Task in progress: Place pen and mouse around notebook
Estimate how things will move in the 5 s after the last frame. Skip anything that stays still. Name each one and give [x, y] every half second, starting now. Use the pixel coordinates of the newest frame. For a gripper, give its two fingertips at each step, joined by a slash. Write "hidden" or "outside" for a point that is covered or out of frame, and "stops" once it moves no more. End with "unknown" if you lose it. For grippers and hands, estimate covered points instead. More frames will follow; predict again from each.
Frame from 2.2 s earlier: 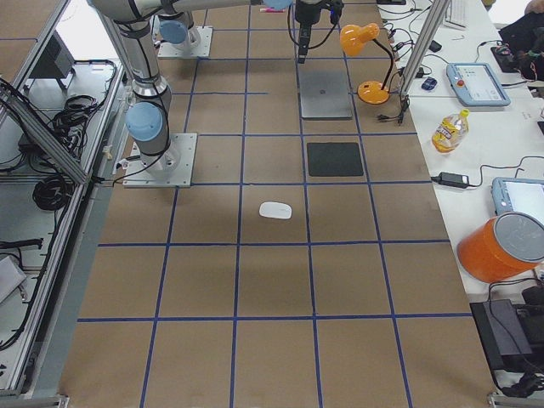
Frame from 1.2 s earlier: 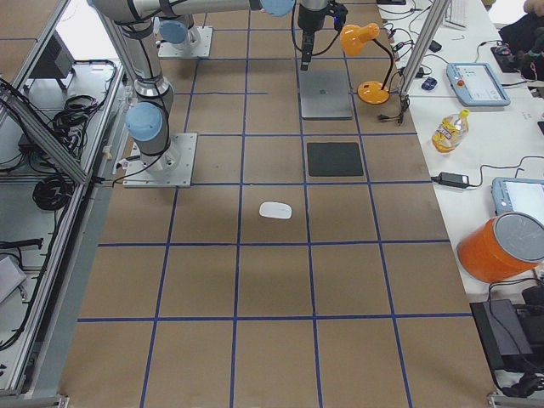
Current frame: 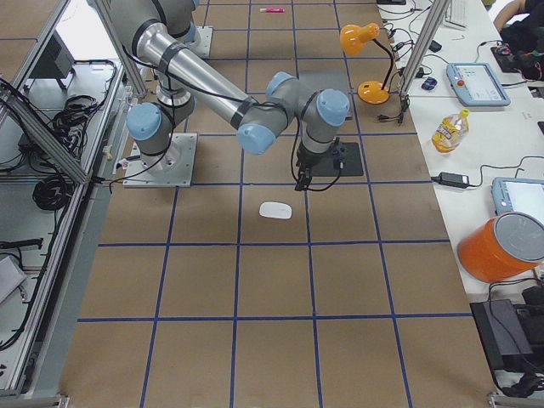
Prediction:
white computer mouse: [275, 210] [275, 210] [275, 210] [275, 210] [280, 206] [301, 185] [322, 164] [334, 154] stops
robot's left gripper: outside outside outside outside outside/[272, 6] [272, 4]/[272, 12] [271, 9]/[271, 14] [270, 11]/[270, 13] [268, 7]/[269, 8] [269, 7]/[270, 8] [269, 20]/[271, 21]
robot's right gripper: [299, 167]/[298, 190] [284, 194]/[283, 215] [278, 201]/[275, 222] [276, 203]/[274, 223] [277, 205]/[275, 219] [298, 181]/[300, 194] [325, 152]/[328, 163] [334, 150]/[337, 162] [334, 152]/[337, 163] [333, 151]/[336, 163] [334, 147]/[337, 164]

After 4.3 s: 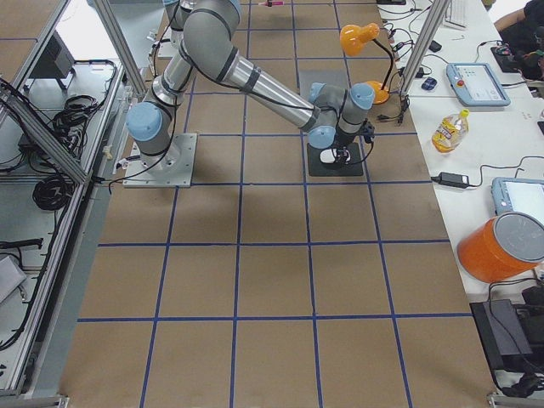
pink pen: [271, 3] hidden hidden hidden hidden [282, 85] [277, 89] [272, 92] stops
robot's left gripper: [269, 5]/[270, 7] [269, 14]/[270, 16] [267, 35]/[270, 37] [271, 60]/[274, 61] [278, 77]/[281, 77] [281, 87]/[285, 87] [276, 90]/[280, 91] [271, 93]/[275, 93] [267, 92]/[276, 93] [267, 76]/[286, 80] [276, 37]/[292, 46]
robot's right gripper: [333, 151]/[336, 163] [334, 149]/[337, 164] [332, 134]/[335, 152] [316, 97]/[318, 115] [296, 65]/[297, 83] [286, 55]/[288, 72] [285, 55]/[287, 72] [284, 54]/[287, 71] [286, 54]/[288, 71] [293, 51]/[295, 68] [294, 51]/[297, 68]

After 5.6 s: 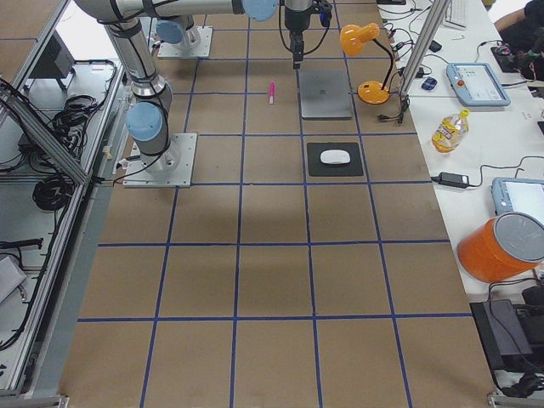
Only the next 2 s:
robot's left gripper: outside/[283, 5] outside outside outside outside

